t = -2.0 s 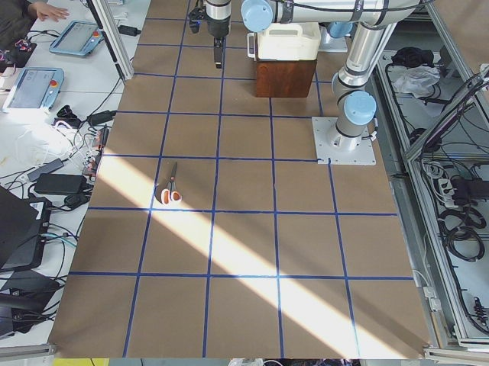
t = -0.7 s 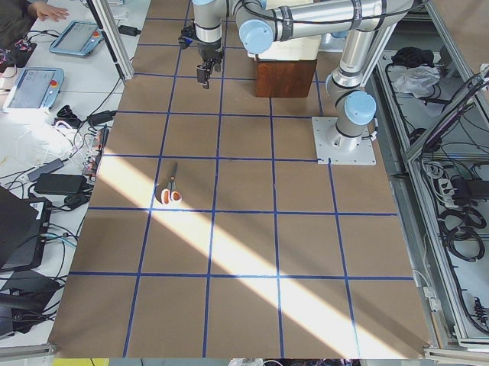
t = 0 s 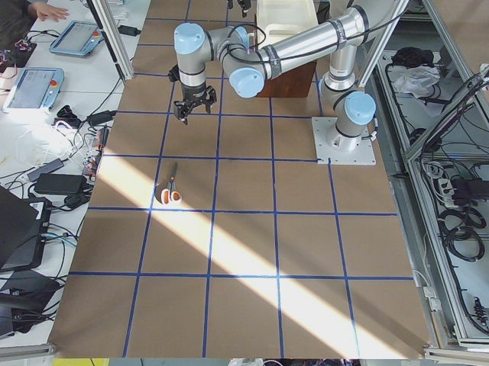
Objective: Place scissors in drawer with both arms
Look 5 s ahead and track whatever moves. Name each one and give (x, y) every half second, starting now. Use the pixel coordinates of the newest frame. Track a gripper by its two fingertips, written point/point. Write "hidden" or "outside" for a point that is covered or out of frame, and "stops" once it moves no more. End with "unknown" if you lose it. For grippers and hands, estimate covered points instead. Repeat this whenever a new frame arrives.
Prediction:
orange-handled scissors: (171, 186) (171, 186) (171, 186) (171, 186) (171, 186) (171, 186) (172, 186) (173, 186) (171, 183) (173, 172) (177, 156)
robot's left gripper: (186, 125)/(206, 116) (173, 151)/(196, 146) (165, 167)/(189, 165) (165, 176)/(187, 174) (165, 180)/(186, 178) (166, 183)/(187, 182) (167, 185)/(186, 183) (168, 186)/(182, 185) (169, 184)/(177, 184) (169, 174)/(177, 174) (173, 152)/(181, 151)
robot's right gripper: (244, 19)/(231, 11) (246, 23)/(230, 22) (243, 27)/(226, 27) (244, 38)/(228, 39) (244, 37)/(227, 41) (247, 38)/(231, 45) (250, 40)/(235, 48) (251, 42)/(237, 50) stops

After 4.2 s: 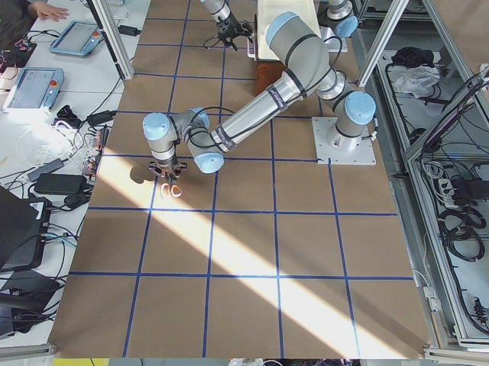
orange-handled scissors: (170, 181) (174, 165) (179, 149) (183, 133) (184, 127) (186, 121) (188, 115) stops
wooden drawer with white handle: (270, 52) (270, 52) (270, 52) (270, 52) (270, 52) (270, 52) (270, 52) (268, 52) (266, 52) (261, 52) (256, 51)
robot's left gripper: (168, 180)/(176, 180) (171, 164)/(178, 164) (175, 145)/(183, 144) (180, 129)/(188, 128) (183, 116)/(191, 115) (184, 113)/(193, 112) stops
robot's right gripper: (252, 44)/(238, 51) (251, 46)/(240, 52) (250, 45)/(239, 51) (244, 45)/(233, 50) (241, 45)/(230, 50) (244, 44)/(233, 49) (245, 46)/(235, 51) (244, 47)/(234, 52) (241, 48)/(234, 51) (238, 48)/(231, 51) (234, 48)/(227, 51)

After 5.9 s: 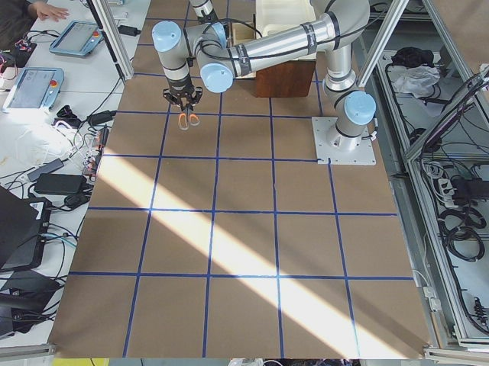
orange-handled scissors: (187, 113) (187, 110) (187, 107) (187, 104) (193, 90) (199, 75) (212, 56) (221, 52) (230, 49) (237, 48) (239, 51)
robot's left gripper: (184, 110)/(192, 109) (184, 107)/(192, 107) (184, 105)/(192, 104) (185, 102)/(193, 102) (186, 97)/(194, 96) (194, 76)/(202, 76) (209, 54)/(216, 54) (223, 43)/(230, 43) (231, 44)/(238, 44) (234, 48)/(241, 47) (237, 51)/(243, 51)
robot's right gripper: (227, 48)/(220, 51) (223, 49)/(215, 51) (220, 49)/(212, 51) (219, 48)/(210, 51) (221, 39)/(204, 43) (227, 11)/(209, 10) outside outside outside stops

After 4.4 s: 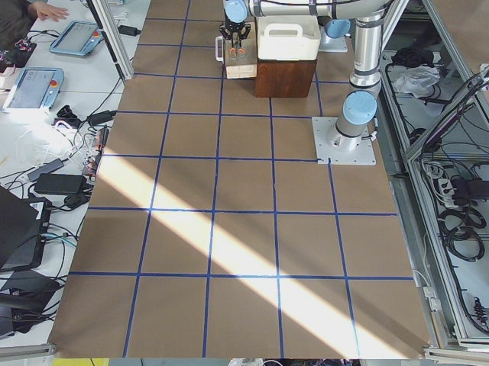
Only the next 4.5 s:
orange-handled scissors: (237, 47) (239, 50) (240, 54) stops
robot's left gripper: (234, 46)/(240, 46) (237, 51)/(243, 50) (238, 52)/(245, 51) (235, 51)/(248, 49) (231, 43)/(246, 41) (224, 33)/(239, 28) (220, 37)/(231, 24) (220, 53)/(224, 37) (225, 62)/(226, 46) (227, 63)/(228, 47)

